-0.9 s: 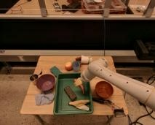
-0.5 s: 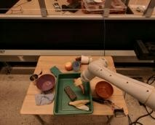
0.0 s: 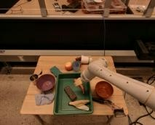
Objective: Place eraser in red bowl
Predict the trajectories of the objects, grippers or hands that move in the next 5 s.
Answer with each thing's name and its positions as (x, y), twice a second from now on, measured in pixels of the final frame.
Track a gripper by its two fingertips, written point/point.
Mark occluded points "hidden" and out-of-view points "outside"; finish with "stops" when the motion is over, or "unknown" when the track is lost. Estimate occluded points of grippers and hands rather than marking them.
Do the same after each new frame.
dark rectangular eraser: (70, 93) (70, 93) (70, 93) (70, 93) (70, 93) (70, 93) (70, 93) (70, 92) (82, 84) (98, 82) (102, 82)
robot's right gripper: (84, 80)/(75, 86) (84, 80)/(75, 86) (84, 80)/(75, 86) (81, 80)/(72, 89) (77, 83)/(68, 93) (73, 87)/(64, 96) (73, 89)/(64, 98) (71, 91)/(68, 93) (78, 84)/(78, 84) (95, 82)/(94, 83) (99, 83)/(99, 83)

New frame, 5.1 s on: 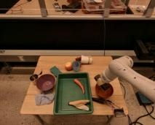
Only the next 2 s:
dark rectangular eraser: (102, 83) (101, 82) (101, 83) (103, 85) (106, 88)
robot's right gripper: (100, 83)/(99, 84) (101, 81)/(96, 85) (104, 79)/(93, 88) stops

